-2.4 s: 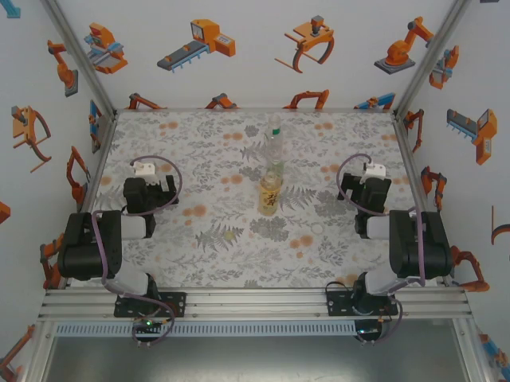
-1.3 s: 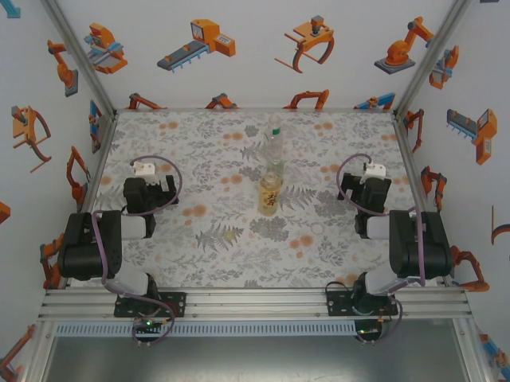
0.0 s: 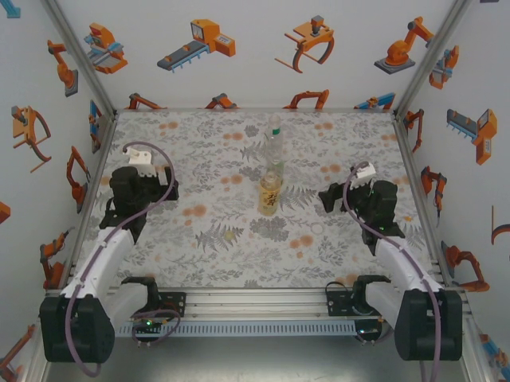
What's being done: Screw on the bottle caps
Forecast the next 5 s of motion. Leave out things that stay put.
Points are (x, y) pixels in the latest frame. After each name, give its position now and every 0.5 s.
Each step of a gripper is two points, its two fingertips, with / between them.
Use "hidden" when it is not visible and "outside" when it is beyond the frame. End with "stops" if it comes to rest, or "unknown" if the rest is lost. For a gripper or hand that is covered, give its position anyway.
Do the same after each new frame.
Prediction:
yellow-label plastic bottle: (269, 193) (269, 193) (269, 193) (269, 193) (269, 193) (269, 190) (268, 187) (265, 183) (260, 180) (255, 177) (253, 181)
robot's left gripper: (147, 171)/(175, 171) (155, 177)/(182, 178) (151, 174)/(178, 175) (152, 175)/(179, 175) (154, 175)/(181, 176) (167, 176)/(193, 181) (204, 173)/(221, 189) (234, 160)/(244, 185) (257, 166)/(260, 198) (265, 176)/(264, 202) (264, 181)/(264, 199)
robot's right gripper: (324, 182)/(346, 176) (295, 195)/(310, 182) (274, 192)/(286, 177) (255, 186)/(265, 171) (254, 182)/(263, 170) (256, 179)/(265, 167) (259, 170)/(268, 158) (254, 163)/(260, 151) (247, 166)/(250, 152) (244, 165)/(247, 149) (240, 171)/(242, 154)

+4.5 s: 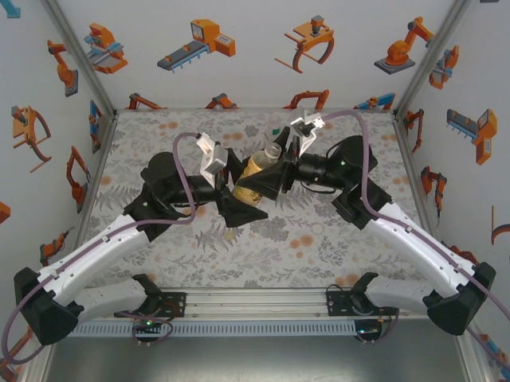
yellow-label plastic bottle: (255, 177) (253, 181) (249, 183) (221, 172) (182, 169) (170, 176) (159, 181) (158, 181) (157, 181) (157, 181) (159, 185)
pale yellow bottle cap: (229, 235) (229, 235) (229, 235) (229, 235) (229, 235) (229, 235) (229, 235) (229, 235) (229, 235) (228, 233) (254, 226)
robot's left gripper: (265, 176)/(264, 202) (264, 181)/(264, 199) (261, 181)/(261, 200) (226, 167)/(235, 181) (185, 163)/(198, 171) (170, 178)/(184, 184) (154, 177)/(171, 180) stops
robot's right gripper: (245, 164)/(248, 148) (240, 171)/(242, 154) (246, 173)/(251, 149) (259, 167)/(271, 150) (243, 186)/(260, 180) (230, 206)/(243, 204) (218, 219)/(233, 216) (219, 225)/(232, 221) (220, 225)/(231, 222) (219, 224)/(229, 221) (237, 214)/(246, 211)

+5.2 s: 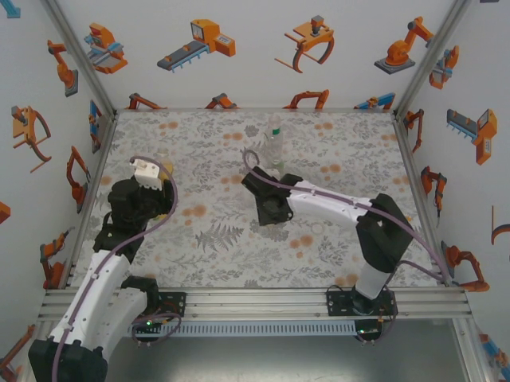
yellow-label plastic bottle: (161, 187) (177, 190) stops
pale yellow bottle cap: (270, 222) (293, 232) (292, 232) (292, 232) (292, 232) (288, 231) (285, 231) stops
robot's left gripper: (158, 179)/(174, 182) (177, 184)/(192, 189) stops
robot's right gripper: (262, 211)/(272, 209) (288, 220)/(298, 220) (285, 220)/(298, 220) (285, 215)/(297, 216) (285, 216)/(297, 217) (284, 218)/(296, 218) (286, 218)/(291, 219) (281, 216)/(286, 218) (289, 216)/(297, 220) (285, 209)/(296, 212) (277, 219)/(289, 219)

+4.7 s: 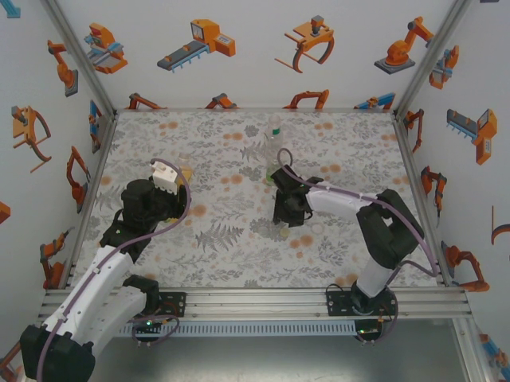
yellow-label plastic bottle: (178, 189) (178, 189) (178, 189) (184, 192) (198, 197) (211, 209) (226, 226) (233, 236) stops
pale yellow bottle cap: (284, 232) (284, 233) (284, 233) (285, 230) (287, 222) (285, 219) (281, 222) (276, 225) (272, 231) stops
robot's left gripper: (176, 182)/(191, 187) (176, 182)/(191, 187) (176, 182)/(191, 188) (177, 183)/(192, 188) (190, 188)/(203, 195) (222, 199)/(230, 213) (236, 222)/(239, 239) (244, 232)/(244, 250) stops
robot's right gripper: (279, 211)/(291, 213) (278, 220)/(289, 220) (280, 221)/(290, 221) (280, 221)/(289, 221) (280, 211)/(289, 210) (280, 199)/(288, 195) (275, 210)/(279, 201) (274, 224)/(276, 212) (269, 229)/(269, 217) stops

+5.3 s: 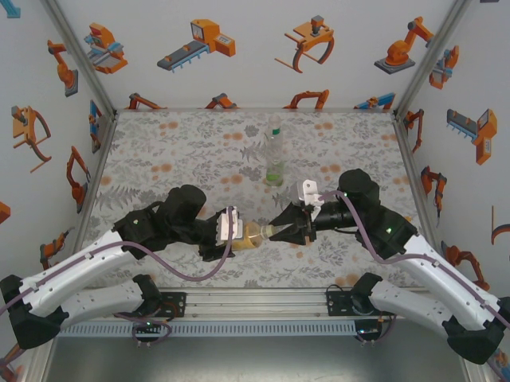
yellow-label plastic bottle: (231, 238) (232, 238) (233, 237) (234, 232) stops
robot's left gripper: (244, 232)/(243, 251) (244, 234)/(244, 253) (244, 233)/(244, 251) (245, 227)/(246, 246) (252, 226)/(252, 245) (253, 226)/(253, 245) (251, 226)/(251, 245) stops
robot's right gripper: (268, 230)/(267, 218) (267, 231)/(266, 219) (267, 222)/(268, 213) (272, 205)/(277, 209) (277, 200)/(285, 211) (282, 188)/(293, 196) (285, 211)/(291, 193) (272, 226)/(271, 206) (271, 225)/(270, 210) stops

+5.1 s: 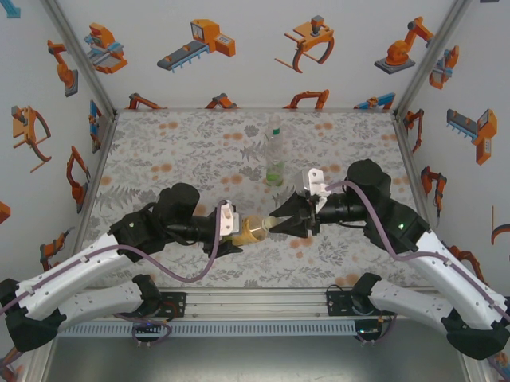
pale yellow bottle cap: (271, 223) (274, 219) (276, 216) (274, 216) (271, 223) (271, 224) (270, 225) (270, 225) (268, 218) (268, 212) (271, 212)
robot's left gripper: (249, 226)/(249, 246) (250, 217)/(253, 236) (252, 218)/(254, 236) (250, 217)/(252, 236) (248, 226)/(249, 246) (248, 227)/(248, 247) (248, 227)/(248, 247) (248, 228)/(248, 247) (247, 223)/(248, 242) (245, 216)/(248, 235) (248, 216)/(251, 235)
robot's right gripper: (269, 221)/(269, 208) (277, 194)/(283, 195) (283, 197)/(289, 205) (283, 186)/(296, 185) (279, 228)/(278, 203) (271, 232)/(268, 211) (269, 231)/(266, 212) (268, 228)/(266, 215) (268, 211)/(270, 201) (274, 193)/(279, 197) (280, 188)/(291, 195)

